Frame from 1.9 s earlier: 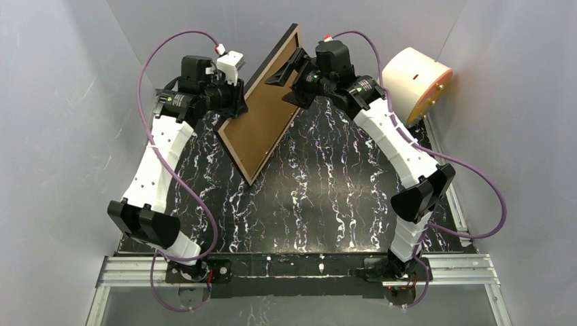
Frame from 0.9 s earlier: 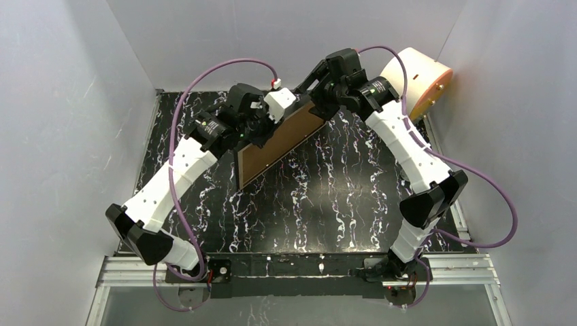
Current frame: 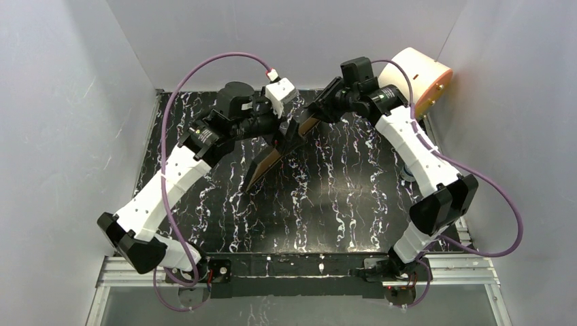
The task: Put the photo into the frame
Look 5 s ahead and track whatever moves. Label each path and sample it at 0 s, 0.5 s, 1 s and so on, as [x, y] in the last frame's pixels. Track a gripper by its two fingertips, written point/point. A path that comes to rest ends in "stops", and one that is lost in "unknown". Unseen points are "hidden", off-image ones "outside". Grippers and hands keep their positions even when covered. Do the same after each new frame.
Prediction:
black picture frame with landscape photo: [288, 139] [300, 143] [303, 148] [303, 155] [300, 155] [292, 153] [284, 148] [283, 144] [280, 137] [271, 133] [270, 135]
robot's left gripper: [288, 119]/[306, 140] [289, 117]/[311, 132] [258, 131]/[282, 132] [243, 156]/[267, 152] [229, 163]/[252, 152] [234, 196]/[247, 172] [249, 204]/[258, 178] [255, 189]/[256, 167] [250, 166]/[250, 160] [239, 146]/[239, 141] [238, 151]/[241, 142]
robot's right gripper: [307, 107]/[312, 114] [323, 120]/[328, 125] [333, 139]/[339, 144] [335, 149]/[340, 154] [336, 148]/[340, 154] [327, 145]/[330, 152] [317, 138]/[320, 147] [314, 139]/[316, 148] [313, 135]/[315, 144] [312, 138]/[314, 154] [319, 145]/[327, 163]

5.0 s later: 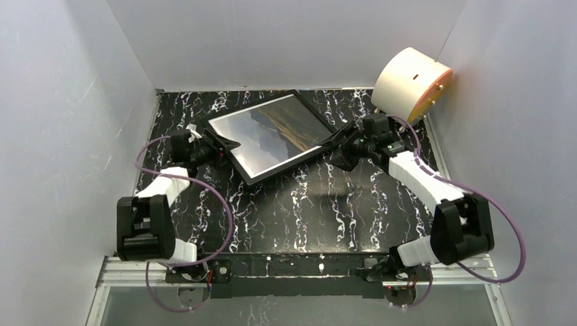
black picture frame with landscape photo: [270, 136] [271, 142] [271, 143] [270, 144] [269, 149] [269, 160] [271, 170] [276, 173] [276, 173] [276, 173] [284, 171]
robot's left gripper: [234, 155]/[239, 143] [222, 171]/[229, 155] [209, 175]/[219, 158] [213, 168]/[222, 152] [216, 158]/[226, 143] [214, 152]/[226, 139] [219, 156]/[233, 145] [204, 160]/[222, 149] [208, 212]/[226, 198] [221, 208]/[238, 195] [227, 196]/[243, 183]
robot's right gripper: [320, 144]/[330, 161] [322, 125]/[338, 134] [323, 120]/[340, 126] [315, 124]/[331, 129] [317, 141]/[332, 146] [309, 180]/[326, 183] [308, 178]/[326, 182] [302, 127]/[321, 131] [306, 120]/[323, 124] [302, 128]/[317, 131] [304, 135]/[319, 137]

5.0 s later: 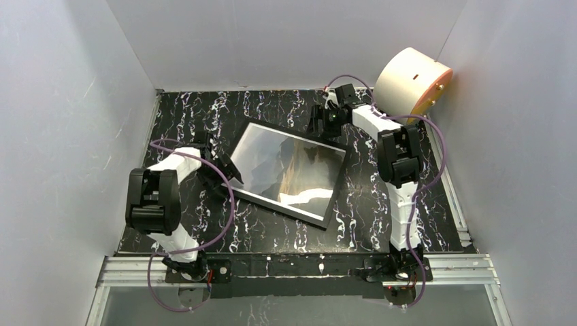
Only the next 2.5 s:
black picture frame with landscape photo: [285, 171] [289, 172] [284, 154] stops
robot's left gripper: [227, 195]/[243, 182] [234, 159]/[246, 146] [243, 142]/[252, 129] [239, 157]/[252, 144] [213, 143]/[235, 128] [178, 135]/[205, 120]
robot's right gripper: [305, 136]/[320, 138] [316, 155]/[331, 158] [313, 154]/[328, 160] [314, 154]/[330, 161] [352, 122]/[375, 132] [403, 107]/[429, 123]

